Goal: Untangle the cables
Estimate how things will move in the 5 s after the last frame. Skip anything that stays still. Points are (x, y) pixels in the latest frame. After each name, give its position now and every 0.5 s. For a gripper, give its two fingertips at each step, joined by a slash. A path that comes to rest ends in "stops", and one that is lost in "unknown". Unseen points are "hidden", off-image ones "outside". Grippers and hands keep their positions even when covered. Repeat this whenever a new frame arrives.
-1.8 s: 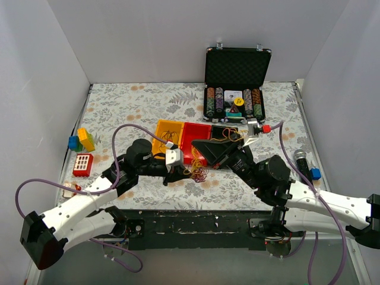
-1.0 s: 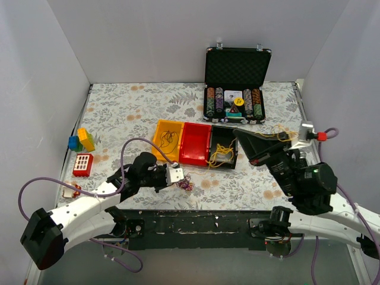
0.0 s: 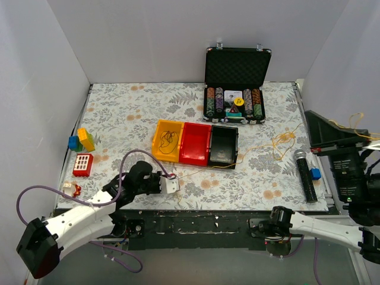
yellow cable: (287, 138) (244, 174) (251, 181) (258, 183) (273, 161) (317, 150) (340, 150) (306, 151) (280, 149) (250, 144) (245, 142)
yellow cable: (229, 162) (215, 171) (214, 168) (211, 163) (224, 157) (243, 153) (258, 155) (249, 162) (237, 161) (231, 157) (226, 156)
red cable: (177, 185) (179, 170) (173, 164) (164, 155) (148, 156) (136, 160) (133, 155) (140, 152) (144, 152) hidden hidden
purple cable: (176, 185) (179, 171) (173, 165) (164, 155) (148, 157) (136, 160) (132, 155) (140, 153) (144, 153) hidden hidden
robot's left gripper: (163, 179)/(163, 181) (170, 158)/(170, 160) (162, 155)/(162, 156) (155, 147)/(156, 149) (134, 148)/(136, 149) (117, 157)/(119, 158) (112, 153)/(114, 154) (121, 138)/(139, 150) (166, 135)/(171, 160) (213, 151)/(215, 176) (221, 160)/(221, 169)
robot's right gripper: (306, 109)/(306, 109) (242, 156)/(242, 156) (255, 163)/(255, 163) (266, 167)/(266, 167) (302, 149)/(302, 149) (366, 130)/(366, 130) outside (333, 129)/(333, 129) (295, 124)/(295, 124) (257, 122)/(257, 122) (248, 120)/(248, 120)

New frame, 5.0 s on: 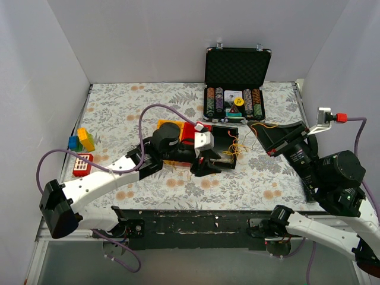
yellow cable: (243, 141) (272, 145) (286, 146) (316, 156) (255, 152) (228, 147) (226, 145) (219, 151) (221, 152) stops
yellow cable: (226, 156) (228, 162) (219, 170) (193, 193) (190, 185) (182, 183) (181, 180) (186, 176) (199, 166) (200, 159) (189, 158)
robot's left gripper: (221, 159)/(222, 170) (200, 169)/(201, 171) (176, 186)/(176, 187) (160, 191)/(160, 192) (173, 171)/(173, 172) (169, 171)/(169, 173) (168, 167)/(168, 169) (172, 163)/(172, 165) (182, 155)/(182, 156) (185, 144)/(185, 145) (165, 145)/(166, 147)
robot's right gripper: (248, 120)/(248, 120) (274, 122)/(274, 122) (301, 124)/(301, 124) (361, 124)/(361, 124) (252, 123)/(252, 123) (232, 111)/(232, 111) (223, 118)/(223, 118) (215, 131)/(232, 133) (222, 126)/(240, 126) (204, 160)/(219, 152) (182, 149)/(196, 137)

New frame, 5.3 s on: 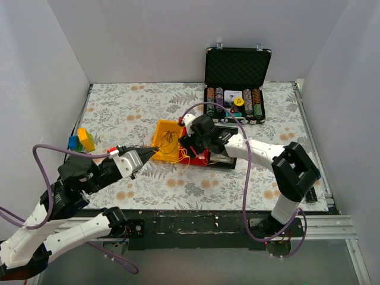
yellow cable: (181, 158) (180, 160) (180, 161) (180, 162) (180, 162) (181, 163) (181, 164) (188, 161) (195, 155) (194, 154) (191, 156)
robot's left gripper: (159, 147)/(160, 149) (158, 148)/(159, 150) (159, 148)/(160, 150) (160, 149)/(161, 151) (159, 150)/(160, 151) (162, 150)/(163, 151) (162, 150)/(162, 152) (168, 152)/(169, 154) (181, 147)/(182, 148) (176, 142)/(177, 144) (173, 140)/(176, 145)
robot's right gripper: (186, 153)/(196, 142) (183, 157)/(191, 148) (186, 160)/(189, 156) (187, 148)/(187, 148) (217, 126)/(217, 126) (218, 142)/(218, 142) (214, 136)/(214, 136) (212, 129)/(225, 125) (183, 178)/(193, 166) (166, 161)/(178, 150) (160, 149)/(161, 149)

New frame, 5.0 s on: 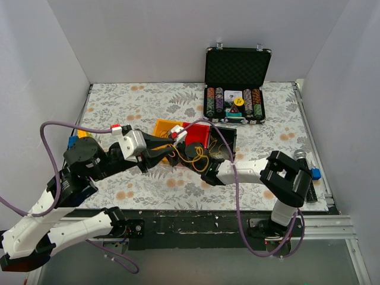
yellow cable: (191, 156) (195, 181) (197, 194) (198, 194) (198, 194) (198, 191) (226, 174) (229, 154) (206, 136) (214, 130) (221, 127)
red cable: hidden hidden hidden (166, 170) (165, 173) (161, 174) (152, 175) (148, 177) (151, 177) (151, 179) (151, 181)
purple cable: hidden hidden hidden (166, 172) (164, 174) (160, 176) (151, 177) (147, 178) (149, 178) (148, 181) (149, 183)
robot's left gripper: (174, 139)/(177, 146) (169, 131)/(184, 158) (161, 159)/(169, 174) (158, 151)/(167, 164) (157, 158)/(162, 174) (161, 166)/(162, 167) (150, 171)/(150, 173) (146, 173)/(146, 174) (146, 169)/(146, 171) stops
robot's right gripper: (160, 149)/(160, 149) (193, 172)/(193, 172) (208, 181)/(208, 181) (212, 185)/(212, 185) (212, 184)/(212, 184) (212, 183)/(212, 183) (229, 154)/(229, 154) (241, 130)/(241, 130) (222, 105)/(222, 105) (234, 85)/(234, 85) (239, 82)/(239, 82)

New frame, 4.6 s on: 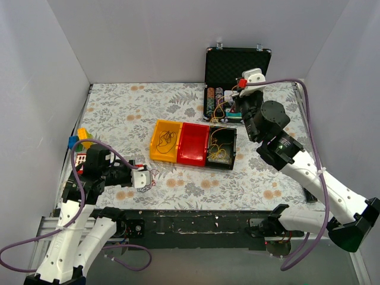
yellow cable: (219, 129) (222, 127) (217, 140) (217, 142) (216, 146) (216, 150) (217, 149) (219, 151) (220, 152) (220, 152) (220, 148)
red cable: (150, 180) (152, 181) (154, 179) (153, 178) (152, 179) (152, 180) (153, 180) (152, 181) (152, 180) (155, 176) (157, 177)
purple cable: (147, 182) (150, 183) (153, 180) (152, 179) (150, 182) (149, 183) (152, 182) (151, 183) (151, 182) (154, 178) (156, 178)
robot's left gripper: (147, 170)/(147, 171) (147, 170)/(148, 172) (148, 170)/(148, 171) (148, 169)/(149, 170) (149, 169)/(149, 170) (149, 169)/(150, 170) (150, 169)/(150, 171) (150, 169)/(150, 171) (150, 169)/(150, 170) (153, 165)/(153, 167) (156, 166)/(156, 167)
robot's right gripper: (239, 81)/(239, 81) (238, 85)/(238, 85) (238, 105)/(238, 105) (231, 123)/(231, 123) (231, 135)/(231, 135) (223, 140)/(223, 140) (220, 131)/(231, 129) (217, 130)/(227, 128) (221, 134)/(221, 134) (212, 124)/(223, 121) (179, 179)/(187, 166)

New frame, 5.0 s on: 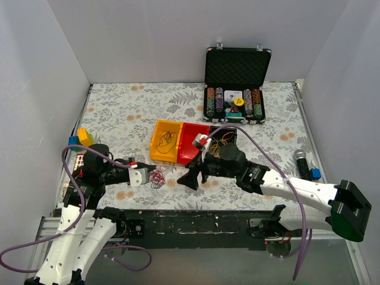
red cable: (157, 177) (158, 184) (160, 181) (171, 173) (174, 176) (176, 175) (178, 173) (182, 161) (204, 151) (209, 156) (202, 158)
purple cable: (156, 178) (157, 184) (159, 181) (167, 174) (170, 177) (174, 176) (176, 175) (174, 175) (169, 166) (166, 144) (166, 138)
robot's left gripper: (156, 166)/(156, 168) (158, 170)/(158, 172) (158, 169)/(158, 171) (156, 153)/(160, 176) (164, 167)/(164, 185) (168, 164)/(168, 181) (170, 174)/(169, 176) (169, 170)/(169, 172) (164, 169)/(164, 170) (161, 135)/(162, 136) (157, 123)/(168, 136)
robot's right gripper: (177, 179)/(184, 165) (157, 174)/(164, 154) (157, 171)/(158, 166) (172, 162)/(172, 162) (177, 160)/(177, 160) (176, 159)/(176, 159) (176, 159)/(176, 159) (184, 154)/(184, 154) (218, 134)/(218, 134) (212, 148)/(212, 148) (209, 151)/(209, 151)

